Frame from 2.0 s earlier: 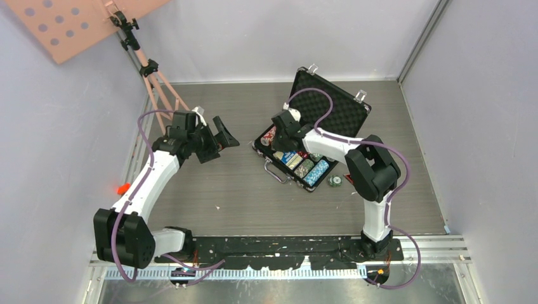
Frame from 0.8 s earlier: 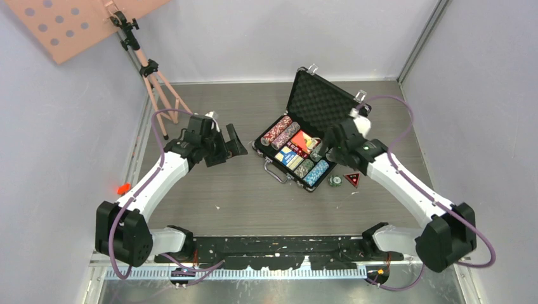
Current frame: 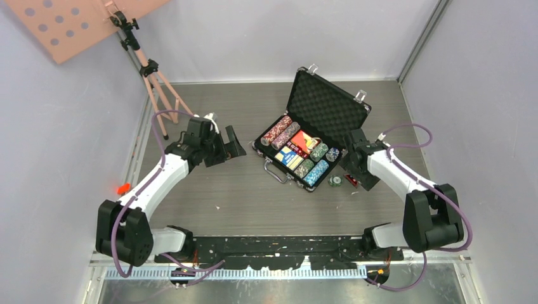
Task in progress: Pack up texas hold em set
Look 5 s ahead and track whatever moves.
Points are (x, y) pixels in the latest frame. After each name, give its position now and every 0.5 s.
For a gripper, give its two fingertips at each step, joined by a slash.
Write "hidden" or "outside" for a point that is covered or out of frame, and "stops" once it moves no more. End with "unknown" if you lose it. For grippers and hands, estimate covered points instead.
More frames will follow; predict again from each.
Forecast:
red triangular button: (352, 179) (352, 179) (352, 179) (352, 179) (352, 179) (352, 179) hidden (320, 147) (308, 143) (300, 143) (299, 146)
robot's left gripper: (224, 160)/(245, 152) (225, 160)/(245, 153) (225, 161)/(246, 154) (226, 161)/(246, 155) (226, 161)/(246, 155) (226, 161)/(247, 155) (227, 162)/(247, 155) (226, 162)/(247, 155) (226, 152)/(246, 145) (247, 141)/(259, 136) (251, 143)/(258, 140)
robot's right gripper: (348, 170)/(365, 186) (347, 170)/(361, 188) (348, 170)/(360, 189) (348, 172)/(358, 191) (349, 172)/(359, 190) (353, 173)/(361, 187) (356, 159)/(364, 175) (310, 140)/(321, 153) (293, 137)/(311, 151) (316, 132)/(335, 143) (343, 155)/(361, 166)

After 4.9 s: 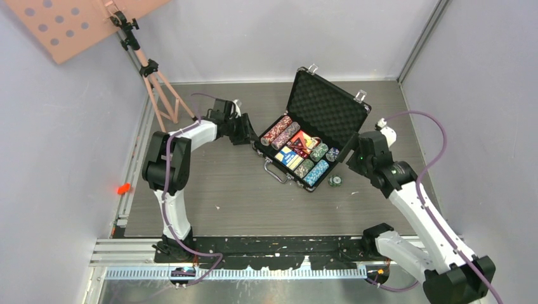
robot's left gripper: (250, 142)/(258, 139) (254, 143)/(257, 141) (247, 150)/(250, 148) (243, 150)/(243, 150) (239, 156)/(240, 156) (239, 156)/(242, 155) (238, 154)/(242, 152) (240, 154)/(258, 152) (226, 158)/(246, 155) (228, 157)/(248, 155) (231, 157)/(250, 155)
robot's right gripper: (340, 154)/(358, 165) (333, 154)/(342, 159) (317, 147)/(323, 149) (309, 142)/(313, 144) (303, 140)/(307, 142) (314, 139)/(319, 141) (309, 143)/(312, 144) (313, 142)/(334, 148) (331, 178)/(355, 183) (328, 182)/(352, 188) (327, 183)/(348, 188)

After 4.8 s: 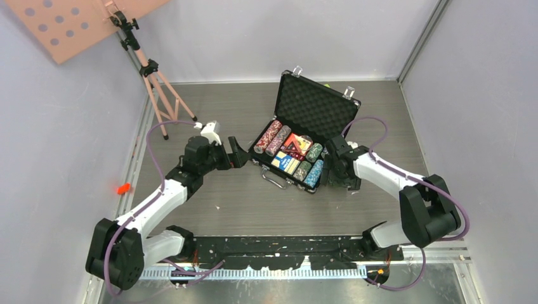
green poker chip stack: (335, 181) (335, 181) (335, 181) (336, 180) (334, 175) (312, 172) (296, 168) (290, 166) (286, 166) stops
robot's left gripper: (230, 156)/(249, 155) (231, 157)/(250, 155) (231, 157)/(250, 156) (231, 157)/(250, 156) (235, 155)/(253, 154) (267, 148)/(279, 145) (281, 155)/(290, 151) (283, 161)/(290, 157) (286, 162)/(288, 161) stops
robot's right gripper: (327, 184)/(349, 188) (329, 182)/(347, 187) (331, 182)/(343, 185) (332, 181)/(343, 184) (334, 176)/(345, 179) (305, 173)/(316, 173) (290, 171)/(300, 169) (283, 168)/(293, 165) (280, 169)/(289, 165) (279, 170)/(289, 167) (275, 170)/(292, 162)

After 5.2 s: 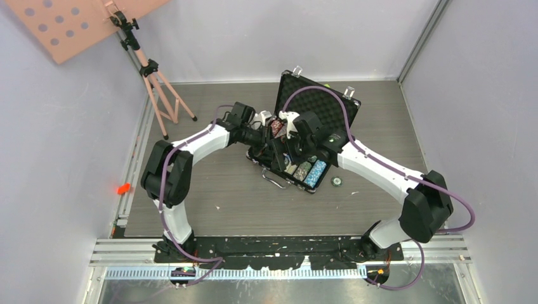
green poker chip stack: (279, 166) (267, 159) hidden hidden hidden hidden hidden hidden (267, 156) stops
robot's left gripper: (283, 159)/(284, 158) (266, 156)/(269, 154) (242, 147)/(245, 145) (246, 155)/(248, 153) (258, 154)/(260, 152) (264, 155)/(266, 153) (266, 154)/(270, 149) (263, 155)/(271, 145) (247, 145)/(266, 139) (249, 151)/(268, 148) (253, 146)/(271, 145)
robot's right gripper: (273, 166)/(293, 157) (296, 155)/(320, 149) (305, 153)/(329, 149) (314, 150)/(339, 149) (317, 152)/(343, 151) (317, 151)/(343, 150) (318, 152)/(344, 151) (317, 153)/(343, 152) (327, 170)/(352, 174) (331, 177)/(351, 184) (328, 181)/(346, 186)

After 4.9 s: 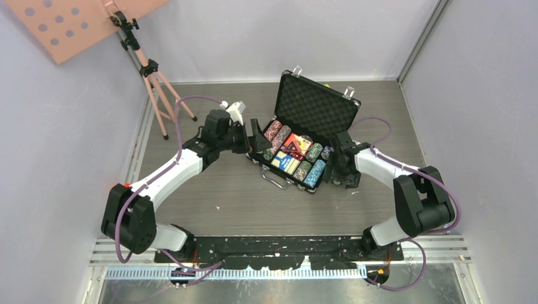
robot's left gripper: (254, 146)/(271, 144) (252, 147)/(270, 146) (256, 145)/(273, 144) (281, 141)/(293, 138) (289, 158)/(298, 154) (293, 160)/(297, 159) (293, 160)/(293, 160) (280, 158)/(280, 157) (256, 152)/(257, 151) (257, 153)/(258, 152) (262, 153)/(262, 152)
robot's right gripper: (328, 181)/(347, 187) (329, 181)/(340, 184) (334, 174)/(345, 176) (305, 176)/(316, 175) (293, 164)/(303, 161) (291, 164)/(300, 160) (286, 163)/(304, 157) (313, 151)/(336, 150) (321, 153)/(344, 154) stops

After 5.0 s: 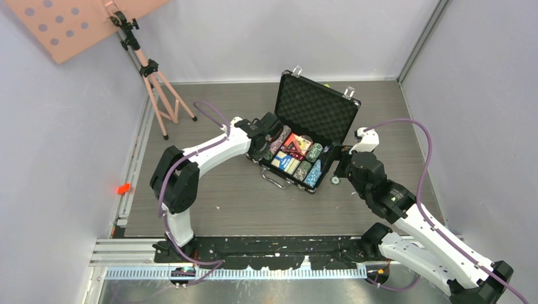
green poker chip stack: (335, 180) (335, 180) (335, 180) (335, 180) hidden (335, 180) (335, 179) (336, 178) (337, 177) (327, 168) (308, 175)
robot's left gripper: (262, 153)/(262, 152) (263, 155)/(264, 155) (262, 160)/(267, 153) (265, 155)/(267, 152) (263, 153)/(267, 149) (251, 137)/(258, 133) (257, 142)/(268, 140) (256, 139)/(267, 138) (257, 142)/(270, 140) (279, 144)/(294, 138) (292, 154)/(301, 148)
robot's right gripper: (321, 154)/(344, 156) (321, 155)/(344, 156) (322, 156)/(345, 157) (326, 166)/(349, 170) (329, 174)/(351, 179) (328, 178)/(346, 182) (328, 178)/(343, 183) (330, 178)/(340, 181) (334, 177)/(343, 180) (318, 165)/(327, 167) (295, 169)/(303, 167)

